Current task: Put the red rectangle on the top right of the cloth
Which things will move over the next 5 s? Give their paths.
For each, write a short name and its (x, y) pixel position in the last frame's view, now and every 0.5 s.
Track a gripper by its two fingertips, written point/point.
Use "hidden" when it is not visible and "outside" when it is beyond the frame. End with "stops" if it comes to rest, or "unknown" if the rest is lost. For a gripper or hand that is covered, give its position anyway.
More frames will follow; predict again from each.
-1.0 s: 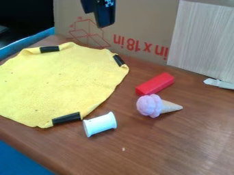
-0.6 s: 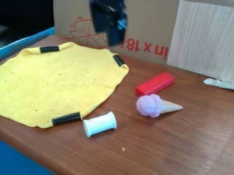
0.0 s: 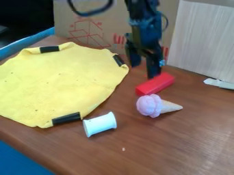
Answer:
red rectangular block: (155, 85) (155, 85) (155, 85) (152, 83) (135, 71) (114, 51) (102, 44) (94, 47) (94, 65) (96, 69) (96, 69)
black robot gripper: (136, 66)/(154, 77) (143, 71)/(162, 80) (144, 82)/(163, 93) (144, 81)/(158, 90) (128, 70)/(141, 76) (106, 52)/(119, 55) (94, 48)/(108, 47) (88, 52)/(102, 49) (86, 70)/(102, 67) (77, 52)/(99, 48) (60, 19)/(84, 19)

